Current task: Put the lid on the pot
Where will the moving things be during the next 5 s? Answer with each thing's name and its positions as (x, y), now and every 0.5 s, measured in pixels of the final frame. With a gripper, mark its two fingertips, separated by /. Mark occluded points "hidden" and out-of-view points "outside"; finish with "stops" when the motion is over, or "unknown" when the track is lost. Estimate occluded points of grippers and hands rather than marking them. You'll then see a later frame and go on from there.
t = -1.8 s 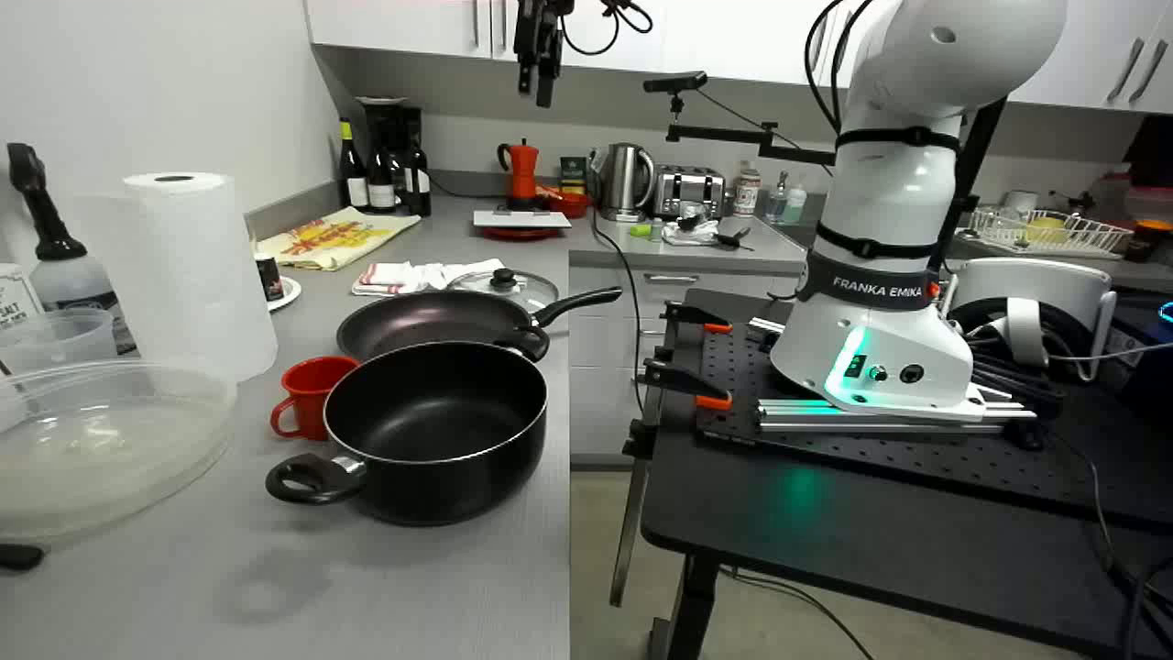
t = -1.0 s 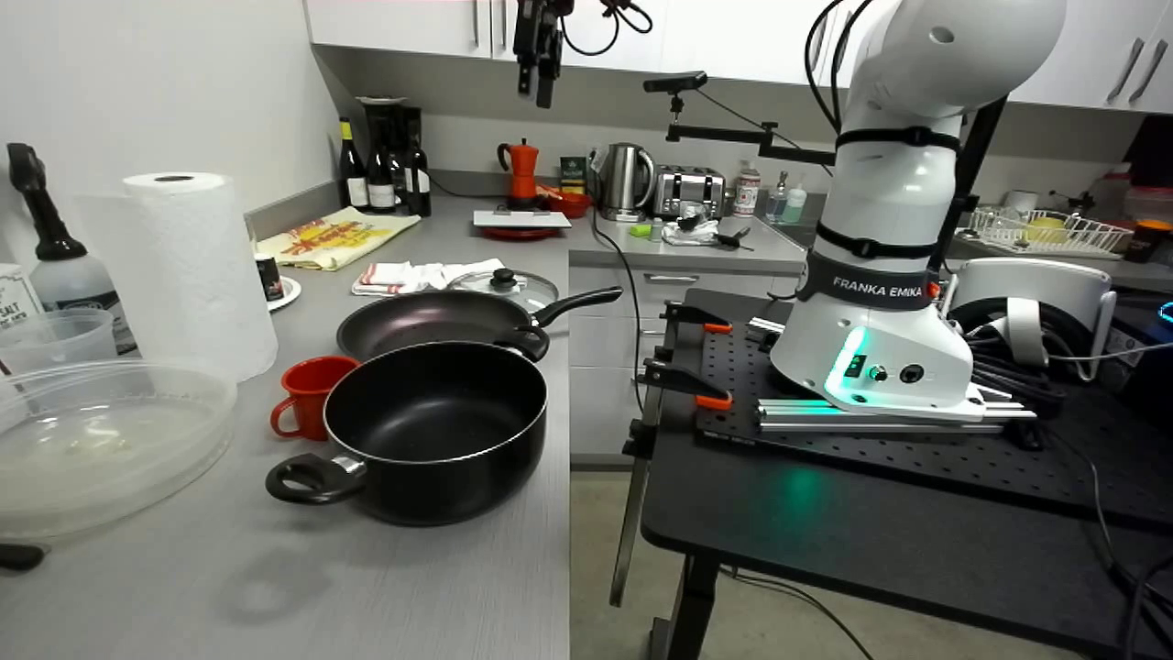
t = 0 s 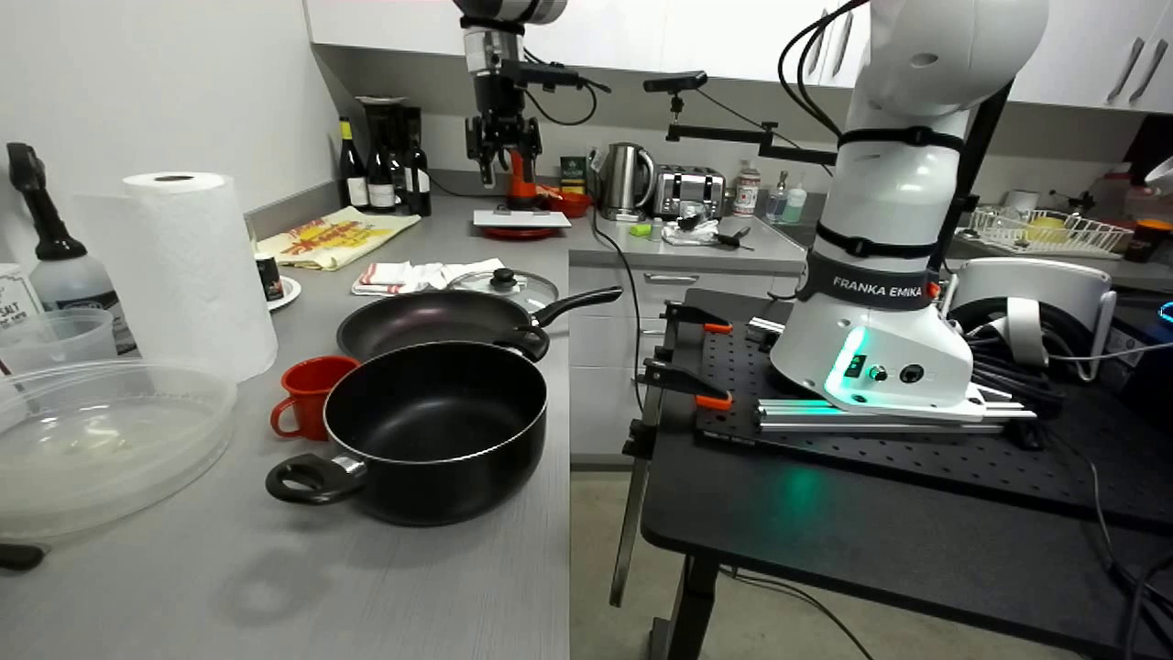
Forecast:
glass lid with black knob: (500, 292) (500, 292) (500, 292) (500, 292) (500, 292) (500, 292) (500, 292) (500, 290) (490, 279) (476, 263) (456, 251)
gripper: (528, 183)/(493, 190) (526, 211)/(487, 219) (528, 236)/(488, 244) (527, 254)/(487, 262) (525, 269)/(486, 277) (529, 275)/(491, 283) (524, 275)/(492, 281) (515, 274)/(495, 278) (508, 267)/(488, 270) (492, 245)/(471, 247) (473, 234)/(451, 237)

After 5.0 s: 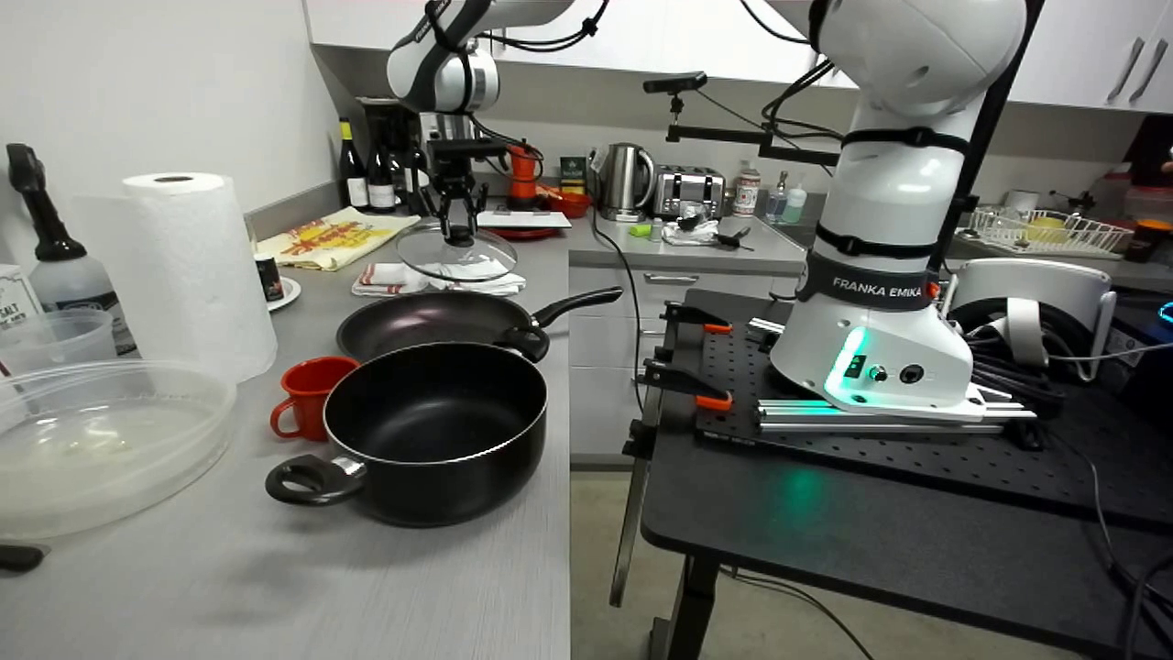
glass lid with black knob: (456, 251) (449, 236) (437, 239) (425, 245) (417, 257) (408, 270) (401, 283) (401, 300) (400, 316) (401, 321) (407, 335)
gripper: (473, 234)/(451, 237) (467, 215)/(446, 220) (456, 206)/(436, 213) (438, 218)/(421, 229) (432, 228)/(418, 242) (420, 233)/(408, 249) (411, 247)/(402, 264) (405, 265)/(400, 283) (404, 281)/(402, 301) (405, 281)/(403, 301) (411, 297)/(411, 317)

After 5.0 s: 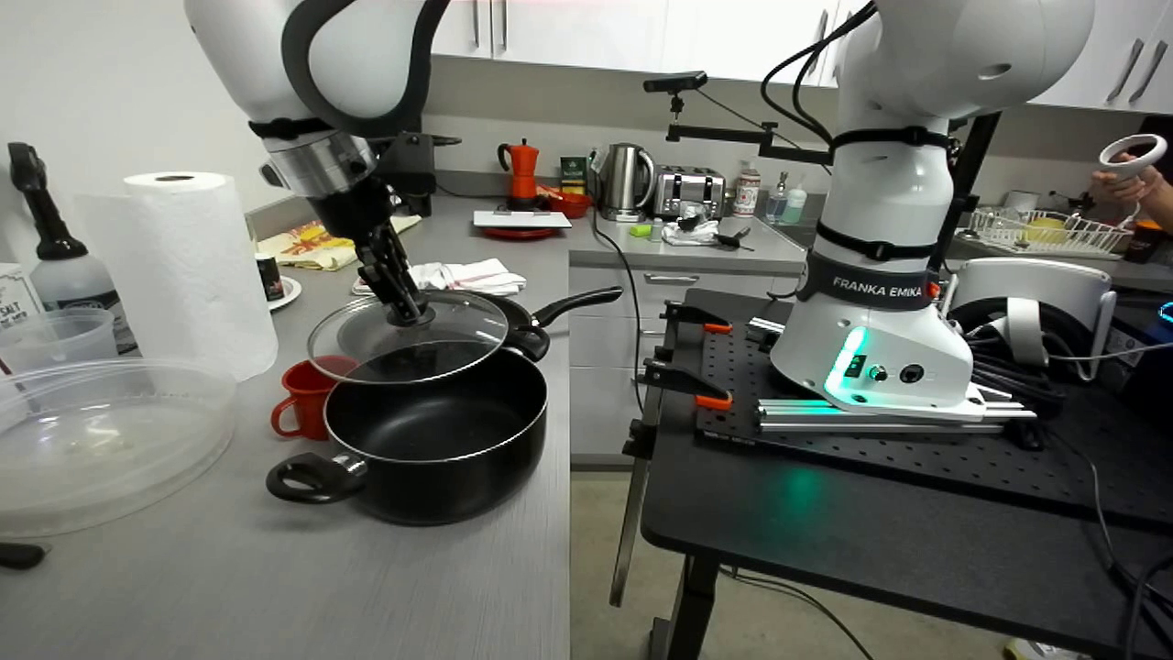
glass lid with black knob: (407, 335) (367, 351) (374, 364) (384, 376) (401, 384) (417, 392) (434, 395) (436, 392) (442, 384) stops
gripper: (411, 297)/(411, 317) (375, 304)/(376, 325) (367, 327)/(372, 350) (381, 330)/(391, 352) (389, 342)/(406, 364) (410, 345)/(430, 367) (432, 349)/(454, 370) (433, 345)/(454, 366) (437, 340)/(457, 360) stops

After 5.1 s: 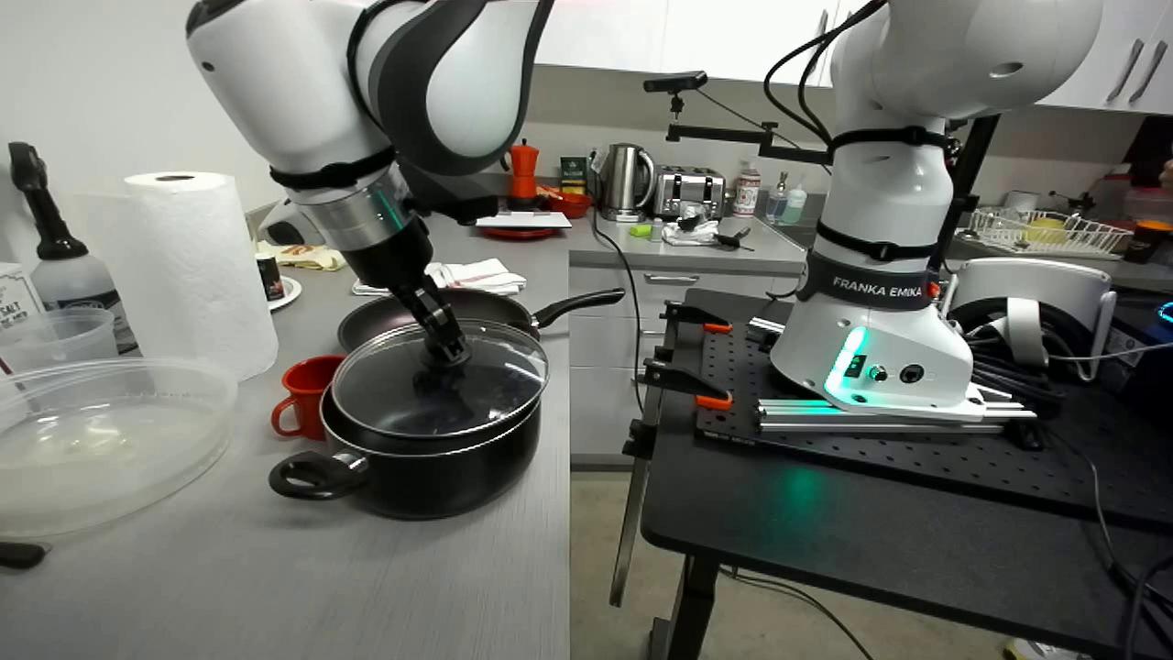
glass lid with black knob: (440, 378) (426, 379) (416, 381) (412, 385) (408, 389) (409, 391) (423, 391) stops
gripper: (436, 334)/(454, 354) (423, 334)/(440, 354) (408, 337)/(427, 357) (404, 340)/(423, 360) (403, 344)/(423, 364) (406, 345)/(426, 365) (418, 345)/(439, 365) (427, 346)/(448, 366) (414, 331)/(451, 366) stops

